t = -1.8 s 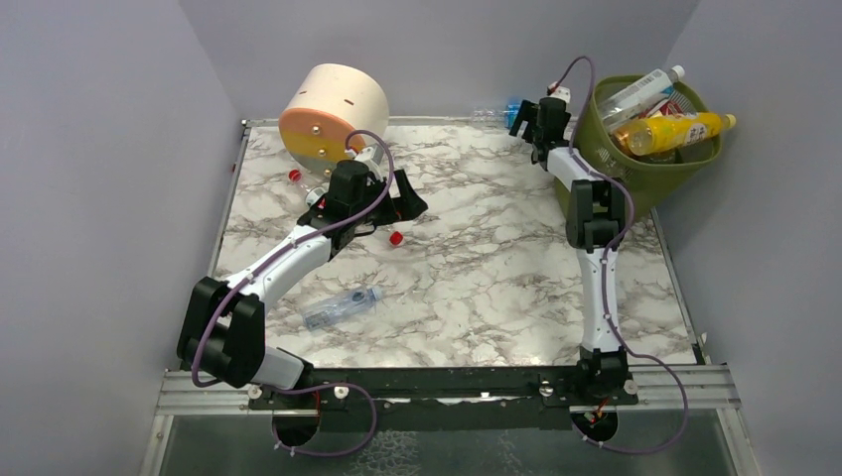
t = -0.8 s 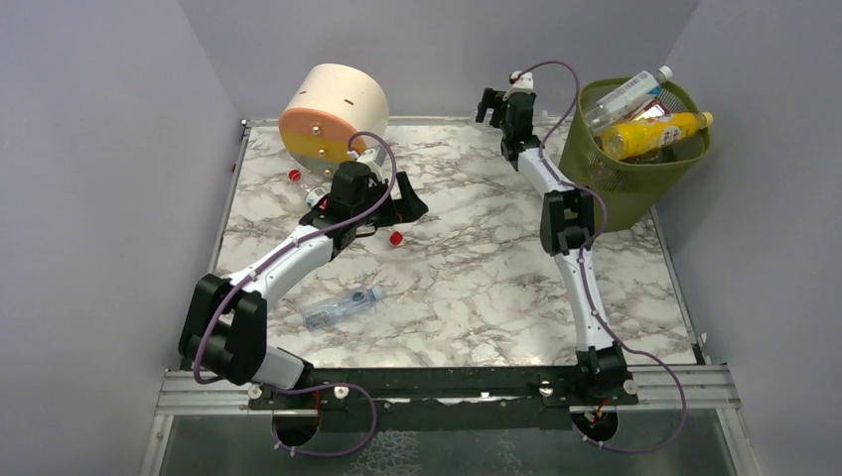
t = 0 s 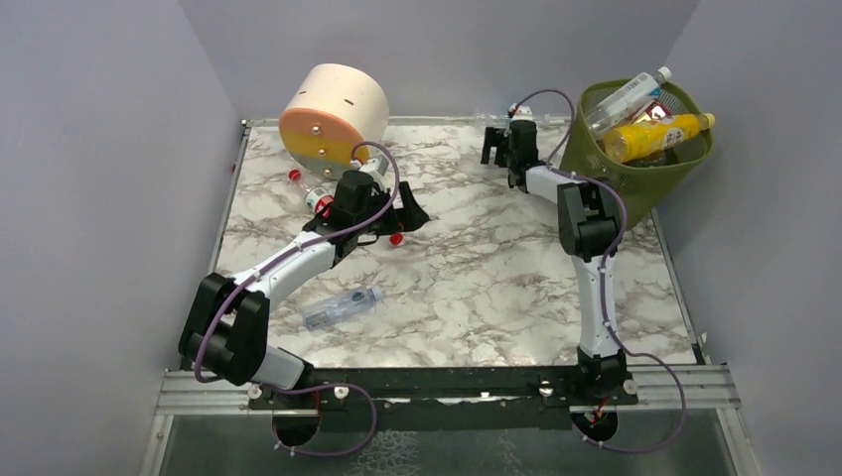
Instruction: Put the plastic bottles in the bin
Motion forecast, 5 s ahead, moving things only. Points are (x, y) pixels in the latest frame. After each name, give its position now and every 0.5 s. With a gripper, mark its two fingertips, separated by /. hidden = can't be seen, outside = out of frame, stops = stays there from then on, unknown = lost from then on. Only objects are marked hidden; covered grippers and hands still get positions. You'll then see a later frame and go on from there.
blue-label water bottle: (512, 118) (510, 127) (509, 134) hidden (531, 192) hidden hidden hidden (548, 192) stops
left gripper: (405, 183)/(430, 218) (406, 186)/(430, 221) (407, 189)/(431, 225) (411, 195)/(435, 232) (406, 194)/(433, 230) (415, 207)/(442, 243) (424, 220)/(451, 256) (421, 216)/(448, 253) stops
right gripper: (482, 163)/(501, 167) (475, 142)/(495, 147) (470, 133)/(491, 138) (473, 171)/(496, 175) (460, 149)/(481, 153) (477, 175)/(500, 178) (498, 202)/(523, 205) (506, 210)/(530, 213) (512, 230)/(534, 232) (510, 227)/(531, 228) (507, 211)/(530, 213)

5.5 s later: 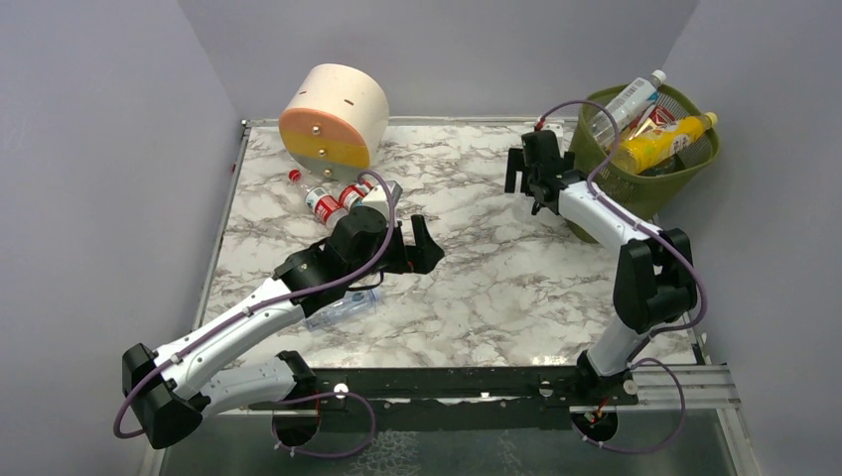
blue-label water bottle: (539, 199) (534, 194) (530, 186) (529, 184) (529, 184) (547, 142) (588, 54) hidden hidden (606, 91) (599, 92)
right gripper: (507, 192)/(529, 195) (499, 188)/(520, 191) (497, 203)/(518, 204) (497, 205)/(518, 206) (498, 202)/(518, 203) (513, 172)/(534, 176) (544, 115)/(567, 125) (580, 106)/(601, 114) (578, 117)/(600, 124) stops

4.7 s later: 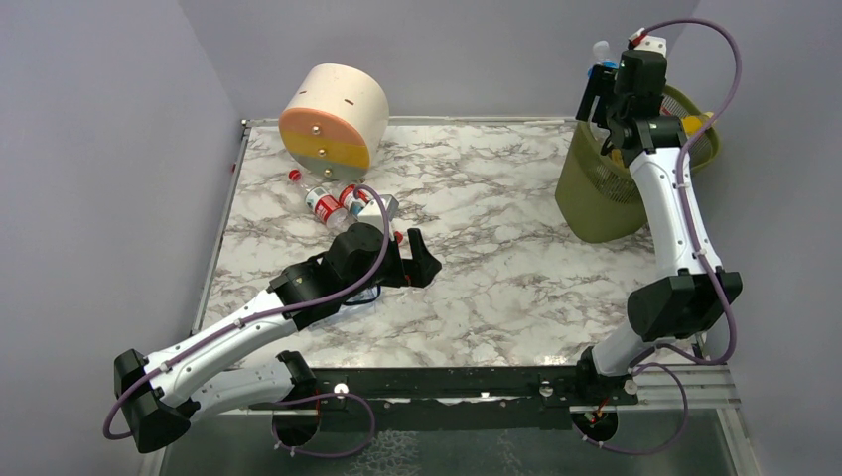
red-capped bottle with red and teal label: (368, 214) (368, 214) (368, 214) (368, 214) (368, 214) (368, 214) (368, 214) (368, 214) (383, 219) (425, 165) (557, 76)
left gripper: (414, 229)/(442, 267) (413, 230)/(440, 268) (412, 226)/(438, 265) (404, 214)/(427, 253) (370, 203)/(396, 242) (347, 209)/(380, 244) (337, 216)/(374, 248) (336, 220)/(372, 253) (339, 222)/(373, 257) (345, 224)/(378, 259) (353, 222)/(384, 258)
right gripper: (578, 118)/(600, 126) (583, 117)/(605, 126) (587, 112)/(614, 123) (564, 120)/(599, 139) (468, 172)/(513, 180) (408, 205)/(441, 199) (365, 220)/(392, 210) (362, 224)/(386, 215) (374, 231)/(394, 225) (415, 178)/(436, 188) (538, 92)/(561, 110)

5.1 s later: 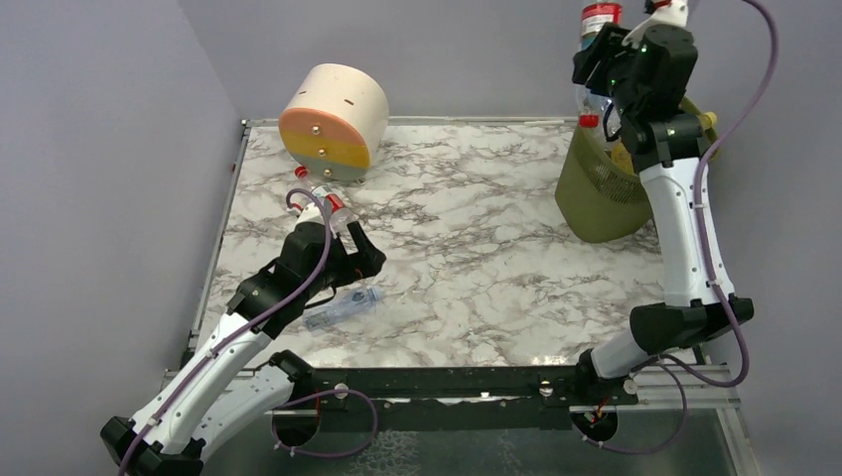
red-capped bottle with red and teal label: (596, 58) (646, 59) (635, 88) (640, 90) (647, 103) stops
left gripper: (354, 221)/(385, 258) (359, 220)/(389, 256) (362, 220)/(391, 258) (362, 220)/(391, 258) (362, 221)/(391, 259) (358, 223)/(390, 260) (365, 222)/(395, 260) (377, 225)/(406, 265) (382, 228)/(412, 269) stops
right gripper: (574, 75)/(597, 92) (622, 66)/(642, 85) (614, 91)/(634, 112) (617, 89)/(637, 112) (619, 86)/(640, 111) (628, 78)/(649, 104) (632, 86)/(653, 110) (641, 114)/(662, 139) (648, 147)/(667, 169) (662, 164)/(677, 186) (679, 160)/(690, 184)

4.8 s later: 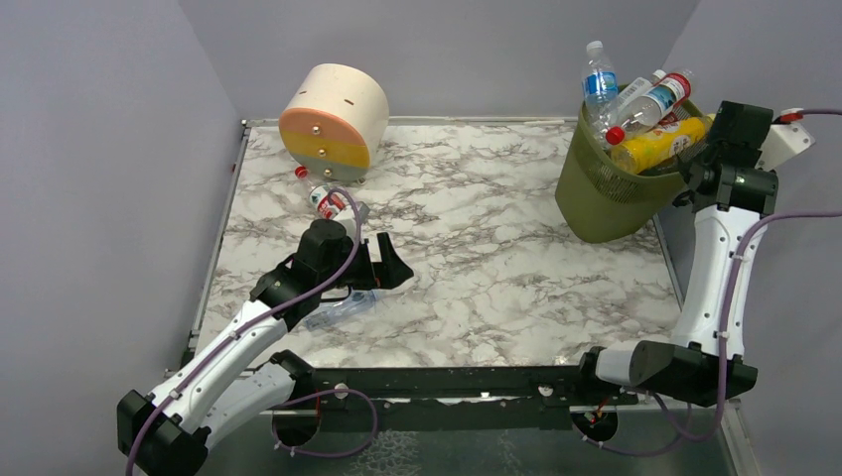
blue-label water bottle: (600, 92) (600, 92) (600, 92) (600, 92) (601, 92) (615, 91) (627, 89) (622, 89) (595, 86) (540, 88) (486, 91)
red-capped bottle with red and teal label: (651, 107) (651, 107) (651, 107) (651, 107) (652, 107) (661, 108) (672, 108) (670, 106) (647, 99) (592, 94) (537, 94)
green mesh bin: (633, 162) (633, 162) (633, 162) (633, 162) (633, 162) (639, 165) (645, 167) (642, 165) (624, 158) (578, 155) (531, 154)
yellow bottle: (663, 143) (663, 143) (663, 143) (663, 143) (663, 144) (670, 148) (675, 150) (673, 148) (655, 138) (606, 131) (554, 128)
white-label clear bottle: (628, 107) (628, 107) (628, 107) (628, 107) (628, 107) (641, 107) (653, 107) (649, 104) (623, 98) (566, 95) (511, 95)
amber bottle with red label: (645, 125) (645, 125) (645, 125) (645, 125) (645, 125) (658, 128) (666, 130) (663, 128) (642, 120) (591, 116) (540, 116)
right gripper: (678, 159)/(688, 184) (682, 162)/(692, 184) (683, 155)/(693, 179) (684, 150)/(694, 174) (675, 159)/(686, 181) (669, 179)/(681, 201) (663, 181)/(675, 205) (663, 179)/(675, 200) (657, 167)/(670, 188) (618, 155)/(631, 173) (574, 146)/(588, 162)

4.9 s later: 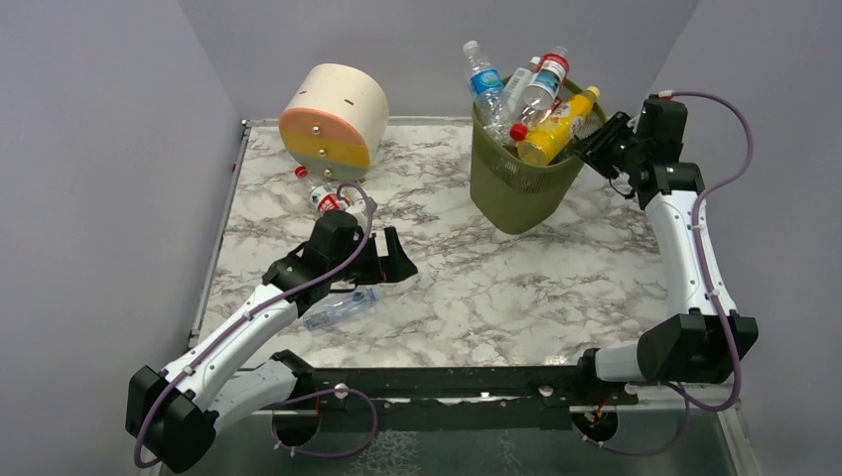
red-capped bottle with red and teal label: (539, 93) (531, 95) (531, 94) (528, 94) (520, 100) (528, 107) (541, 111) (546, 113) stops
yellow bottle: (556, 128) (547, 128) (548, 127) (554, 127) (560, 133) (562, 137) (575, 125) (574, 118) stops
amber bottle with red label: (542, 116) (534, 117) (533, 119) (530, 129) (529, 129) (525, 129) stops
left gripper: (389, 226)/(418, 271) (389, 226)/(418, 270) (389, 227)/(417, 270) (387, 223)/(416, 267) (389, 222)/(416, 267) (389, 222)/(416, 267) (389, 222)/(416, 267) (389, 223)/(415, 268) (376, 205)/(396, 251) (363, 184)/(377, 228) (360, 174)/(375, 209)
right gripper: (575, 147)/(589, 163) (572, 135)/(587, 152) (579, 111)/(597, 128) (563, 105)/(582, 124) (554, 97)/(578, 120) (556, 104)/(578, 124) (578, 78)/(607, 100) (587, 79)/(619, 101) (567, 116)/(600, 136) (543, 156)/(577, 174) (534, 170)/(567, 188)

